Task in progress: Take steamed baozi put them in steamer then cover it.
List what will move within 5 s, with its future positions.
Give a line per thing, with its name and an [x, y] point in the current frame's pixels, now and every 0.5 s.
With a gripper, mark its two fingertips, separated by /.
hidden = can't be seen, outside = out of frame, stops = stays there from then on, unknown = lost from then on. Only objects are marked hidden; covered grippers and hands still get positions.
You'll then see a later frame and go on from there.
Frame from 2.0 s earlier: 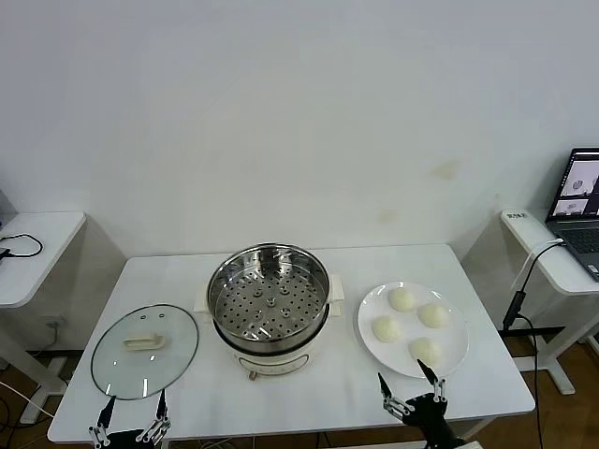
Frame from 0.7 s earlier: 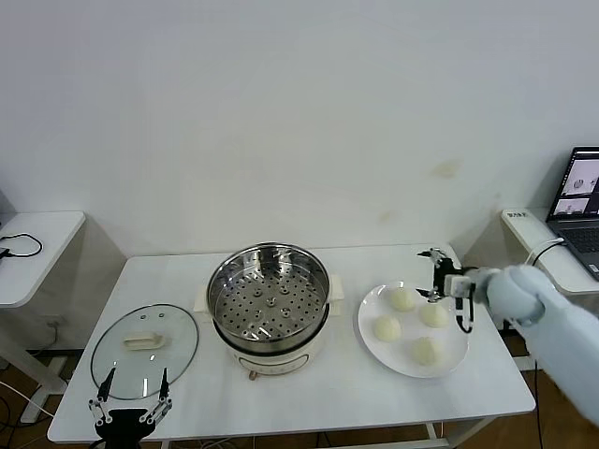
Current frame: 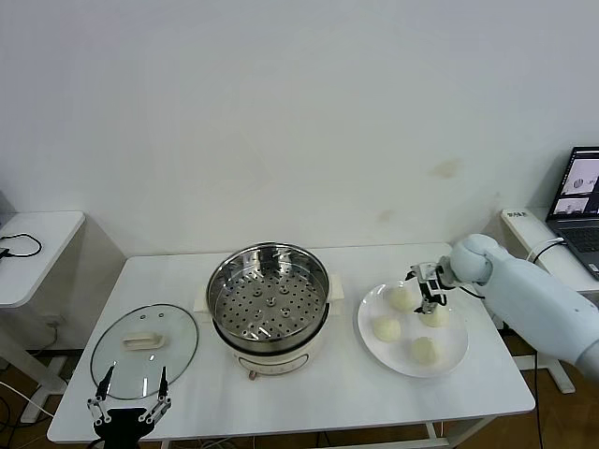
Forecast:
white baozi: [402, 298] [402, 298] [401, 298] [401, 294] [396, 273] [355, 240] [304, 242] [271, 259] [265, 265] stops
robot's left gripper: [110, 369]/[161, 369] [111, 369]/[162, 369] [108, 368]/[160, 368] [108, 366]/[160, 366] [113, 364]/[164, 365] [112, 362]/[163, 363] [105, 360]/[158, 361] [102, 357]/[155, 358] stops
robot's right gripper: [409, 281]/[416, 311] [407, 284]/[414, 313] [402, 289]/[407, 311] [405, 289]/[409, 306] [402, 260]/[406, 279] [360, 218]/[366, 239] [290, 233]/[301, 253] [263, 253]/[279, 268] [259, 261]/[277, 271] [255, 261]/[282, 272] [260, 246]/[289, 265]

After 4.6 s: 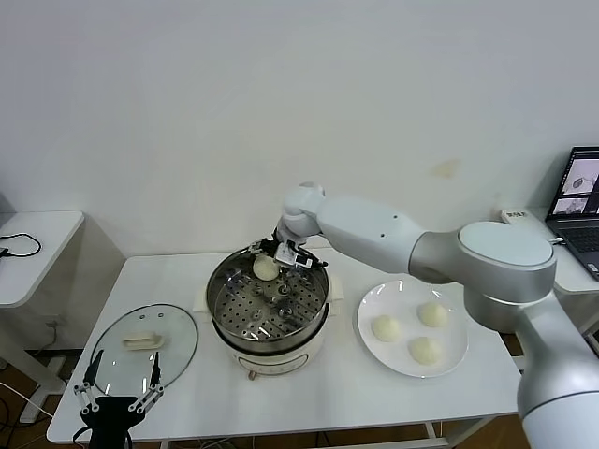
white baozi: [387, 328] [387, 328] [387, 328] [387, 328] [387, 328] [387, 328] [386, 320] [386, 312] [379, 282] [341, 252] [281, 258]
robot's left gripper: [100, 353]/[154, 355] [102, 351]/[157, 353] [113, 345]/[166, 349] [116, 344]/[167, 349] [111, 349]/[162, 353] [108, 350]/[160, 354] [108, 350]/[159, 354] [107, 349]/[159, 353] [111, 345]/[163, 349] [113, 342]/[164, 348] [104, 341]/[157, 346]
robot's right gripper: [255, 259]/[284, 272] [267, 241]/[295, 262] [339, 239]/[359, 270] [385, 280]/[400, 313] [390, 302]/[403, 334] [388, 314]/[399, 345] [386, 320]/[394, 341] [386, 311]/[392, 329] [385, 270]/[391, 290] [343, 233]/[348, 255] [279, 245]/[282, 268]

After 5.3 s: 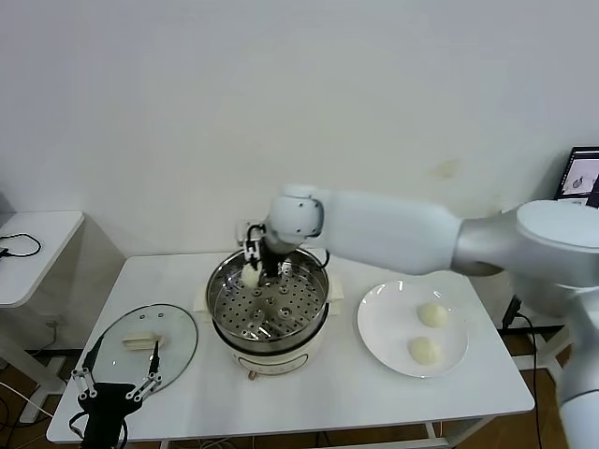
white baozi: [253, 275] [240, 290] [236, 296] stops
white baozi: [426, 350] [426, 350] [426, 350] [426, 350] [426, 350] [426, 350] [426, 350] [426, 350] [424, 345] [423, 321] [399, 273]
robot's left gripper: [100, 340]/[154, 344] [100, 338]/[154, 342] [100, 338]/[154, 342] [100, 338]/[155, 342] [111, 338]/[163, 343] [112, 341]/[164, 346] [110, 345]/[162, 350] [108, 346]/[160, 351] [108, 345]/[160, 350] [109, 344]/[161, 348] [111, 341]/[162, 347]
robot's right gripper: [258, 265]/[260, 286] [240, 282]/[242, 303] [239, 277]/[242, 306] [263, 258]/[271, 292] [347, 263]/[361, 297] [414, 295]/[429, 330] [427, 324]/[442, 359] [424, 334]/[437, 366] [420, 337]/[428, 361] [424, 312]/[432, 336] [402, 256]/[410, 281]

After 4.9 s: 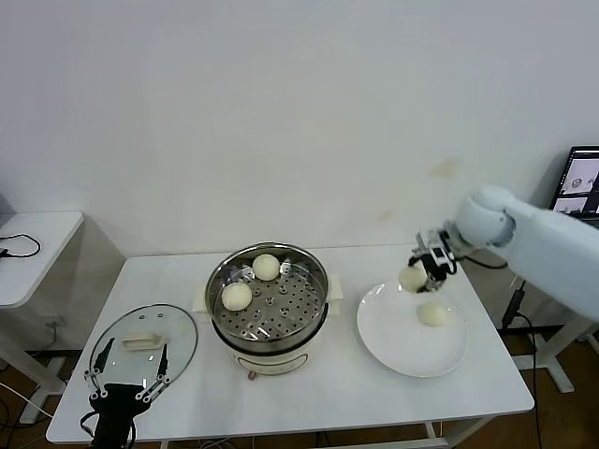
white baozi: [413, 279] [345, 249] [282, 291] [257, 314] [255, 322] stops
robot's left gripper: [111, 342]/[163, 347] [105, 341]/[158, 346] [98, 341]/[152, 345] [97, 341]/[152, 344] [96, 341]/[151, 344] [98, 338]/[152, 342] [100, 335]/[154, 340] [113, 332]/[165, 338] [112, 335]/[164, 342] [110, 338]/[162, 344] [108, 338]/[161, 344]
robot's right gripper: [411, 267]/[419, 292] [340, 239]/[350, 264] [269, 281]/[286, 303] [247, 307]/[269, 324] [246, 317]/[271, 331] [244, 295]/[277, 314] [287, 253]/[311, 283] [392, 258]/[405, 293] [439, 290]/[448, 324] [446, 298]/[452, 330] [439, 303]/[443, 330]

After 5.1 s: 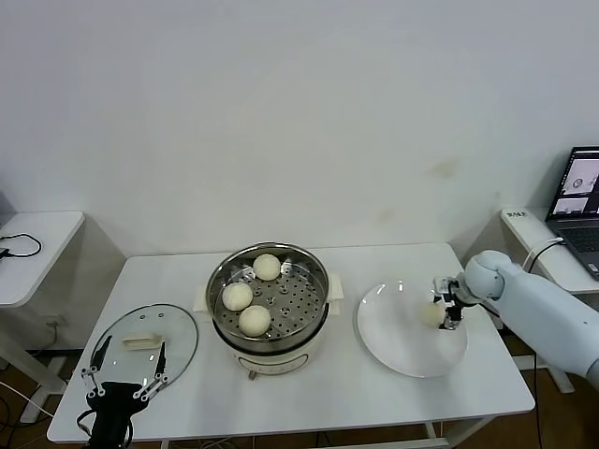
white baozi: [432, 314] [431, 312] [413, 273] [376, 242] [319, 253] [294, 275] [288, 285] stops
robot's left gripper: [108, 339]/[161, 344] [107, 339]/[159, 345] [113, 337]/[165, 343] [114, 342]/[165, 345] [112, 344]/[162, 345] [111, 341]/[162, 342] [112, 340]/[162, 340] [112, 340]/[162, 341] [113, 338]/[163, 340] [115, 338]/[164, 340] [104, 324]/[149, 336]
robot's right gripper: [438, 304]/[442, 329] [436, 304]/[439, 324] [433, 268]/[435, 290] [382, 228]/[384, 252] [323, 239]/[325, 264] [299, 266]/[300, 289] [293, 273]/[293, 297] [297, 260]/[296, 294] [310, 241]/[301, 276] [349, 205]/[321, 233] [464, 238]/[425, 248]

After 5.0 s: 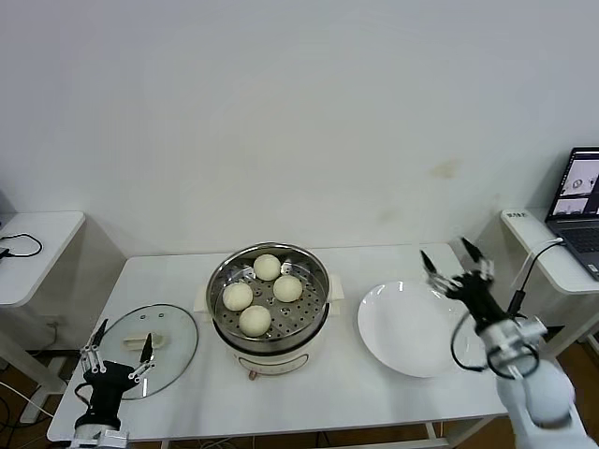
glass lid with cream handle: [145, 352] [145, 352] [145, 352] [145, 352] [145, 351] [142, 348] [132, 340] [106, 321] [141, 297] [183, 291] [221, 291]
robot's left gripper: [104, 324]/[149, 336] [126, 322]/[144, 344] [126, 322]/[131, 346] [127, 314]/[131, 338] [129, 310]/[135, 334] [133, 312]/[138, 326] [129, 313]/[130, 315] [98, 295]/[100, 297] [117, 263]/[118, 265] [188, 249]/[189, 251] [240, 246]/[241, 249]
robot's right gripper: [464, 238]/[425, 248] [513, 300]/[471, 302] [517, 327]/[475, 326] [516, 340]/[474, 338] [512, 346]/[471, 345] [504, 350]/[464, 349] [497, 350]/[457, 351] [488, 346]/[448, 348] [483, 345]/[443, 348] [476, 350]/[435, 354] [466, 353]/[426, 358]

